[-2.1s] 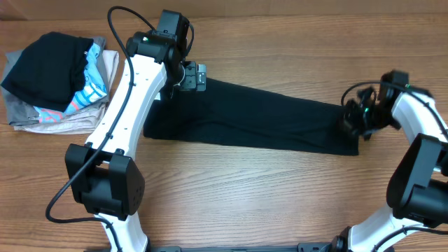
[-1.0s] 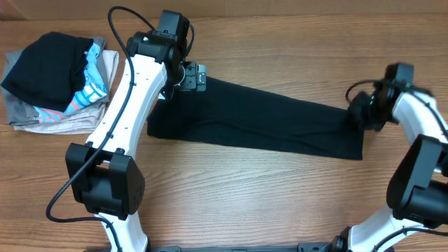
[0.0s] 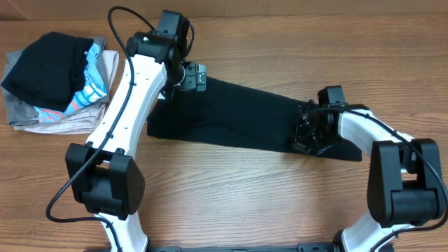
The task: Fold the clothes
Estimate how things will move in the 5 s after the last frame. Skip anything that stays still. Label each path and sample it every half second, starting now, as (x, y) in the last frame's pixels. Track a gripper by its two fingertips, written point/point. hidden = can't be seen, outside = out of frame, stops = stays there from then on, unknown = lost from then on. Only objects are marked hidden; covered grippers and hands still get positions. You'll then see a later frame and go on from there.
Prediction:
black shirt: (246, 119) (244, 125) (244, 125) (244, 125) (244, 125) (244, 125) (245, 125) (247, 127) (251, 126) (255, 126) (257, 124)
robot's right gripper: (286, 147)/(286, 148) (275, 127)/(275, 127) (245, 129)/(245, 129) (241, 146)/(241, 146) (317, 129)/(324, 132) (340, 142)/(353, 151) (338, 145)/(355, 158) (347, 145)/(365, 158) (348, 153)/(361, 164) (366, 149)/(367, 149) (386, 115)/(387, 116)

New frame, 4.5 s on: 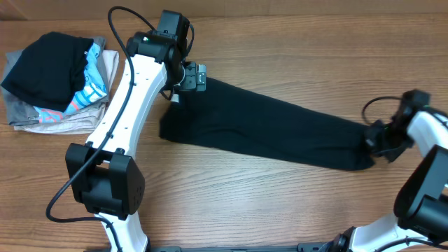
robot's right gripper: (366, 149)/(367, 149) (386, 115)/(387, 116) (321, 111)/(322, 112) (287, 115)/(289, 116) (274, 109)/(292, 115) (294, 115)/(294, 115) (277, 138)/(277, 138) (271, 119)/(271, 119) (272, 101)/(273, 102) (270, 96)/(273, 97) (335, 117)/(345, 124)

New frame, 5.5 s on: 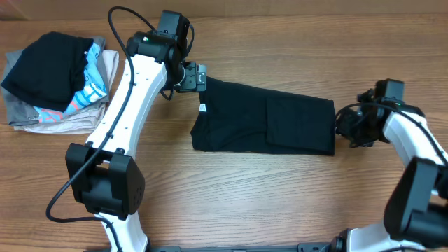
black shirt: (260, 120) (260, 120) (305, 123) (308, 122) (297, 122) (291, 122) stops
robot's right gripper: (330, 130)/(342, 136) (326, 137)/(326, 137) (371, 126)/(371, 126) (364, 104)/(364, 104) (304, 110)/(304, 110) (275, 118)/(275, 118) (264, 117)/(277, 118) (300, 115)/(300, 115) (294, 145)/(295, 145) (301, 109)/(301, 109) (312, 95)/(312, 95)

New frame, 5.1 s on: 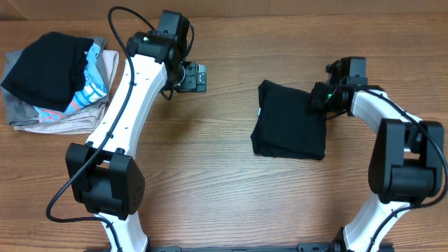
robot's left gripper: (165, 87)/(200, 85) (165, 87)/(200, 85) (165, 87)/(200, 85) (165, 87)/(200, 85) (187, 84)/(220, 80) (247, 101)/(282, 102) (250, 129)/(281, 132) (261, 133)/(273, 134) (262, 131)/(263, 131) (245, 127)/(259, 131) (238, 115)/(260, 120)
robot's right gripper: (311, 100)/(311, 100) (337, 72)/(368, 83) (377, 80)/(411, 96) stops

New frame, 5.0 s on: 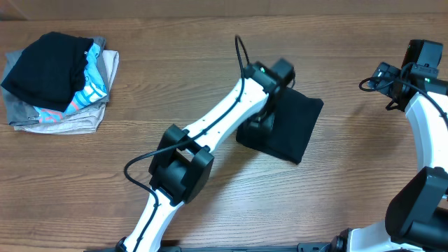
black shirt: (281, 122) (281, 122) (278, 125) (275, 129) stops
robot's left gripper: (238, 115)/(260, 120) (253, 92)/(263, 94) (248, 122)/(249, 122) (237, 118)/(253, 121) (240, 105)/(267, 107) (242, 113)/(267, 116) (240, 91)/(267, 96) (239, 82)/(268, 91) (243, 86)/(271, 98) (243, 88)/(269, 100) (246, 93)/(263, 101)

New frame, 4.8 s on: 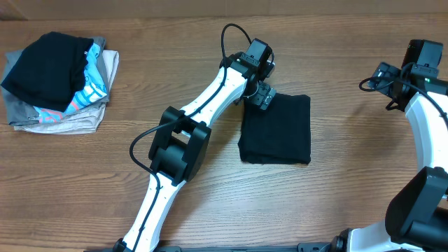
black shirt: (275, 129) (275, 129) (275, 129) (275, 129) (275, 129) (275, 129) (274, 129) (255, 116) (220, 102) (167, 87) (120, 74)
robot's left gripper: (244, 90)/(266, 101) (245, 93)/(264, 102) (240, 89)/(266, 102) (244, 93)/(267, 109) (245, 90)/(268, 106) (246, 94)/(262, 106) (253, 104)/(253, 105) (235, 88)/(235, 88) (196, 73)/(196, 73) (146, 49)/(147, 49) (103, 42)/(104, 42)

